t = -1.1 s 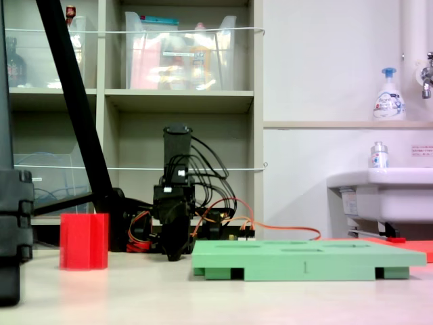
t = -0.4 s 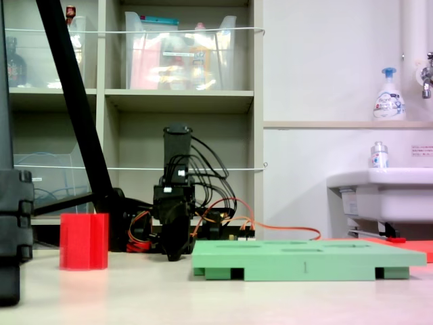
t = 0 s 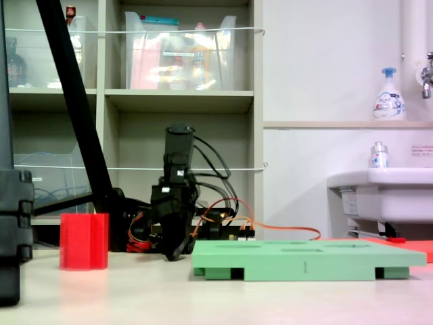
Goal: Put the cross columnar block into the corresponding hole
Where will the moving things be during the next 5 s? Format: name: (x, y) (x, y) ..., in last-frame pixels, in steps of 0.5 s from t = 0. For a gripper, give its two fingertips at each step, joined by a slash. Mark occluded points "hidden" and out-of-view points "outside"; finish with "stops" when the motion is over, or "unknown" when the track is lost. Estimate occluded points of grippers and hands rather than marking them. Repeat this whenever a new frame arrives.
red cross-shaped block: (84, 242) (84, 242) (84, 242) (84, 242) (84, 242) (90, 240) (95, 239) (155, 204) (261, 185) (308, 204) (330, 213)
gripper: (172, 288)/(170, 261) (156, 247)/(149, 228) (157, 195)/(142, 171) (142, 211)/(116, 199) (138, 229)/(108, 234) (130, 242)/(107, 249) (132, 235)/(111, 239) (165, 203)/(163, 193) (254, 192)/(287, 173) (287, 207)/(328, 191) (313, 221)/(355, 199)

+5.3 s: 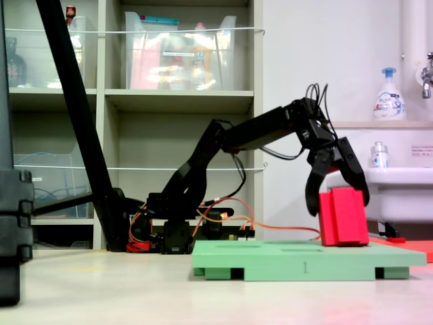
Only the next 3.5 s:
red cross-shaped block: (344, 218) (346, 227) (348, 236) (348, 240) stops
gripper: (324, 226)/(366, 203) (327, 242)/(370, 221) (313, 252)/(379, 216) (264, 147)/(305, 93) (159, 160)/(155, 120) (172, 276)/(171, 244) (178, 287)/(178, 258) unknown

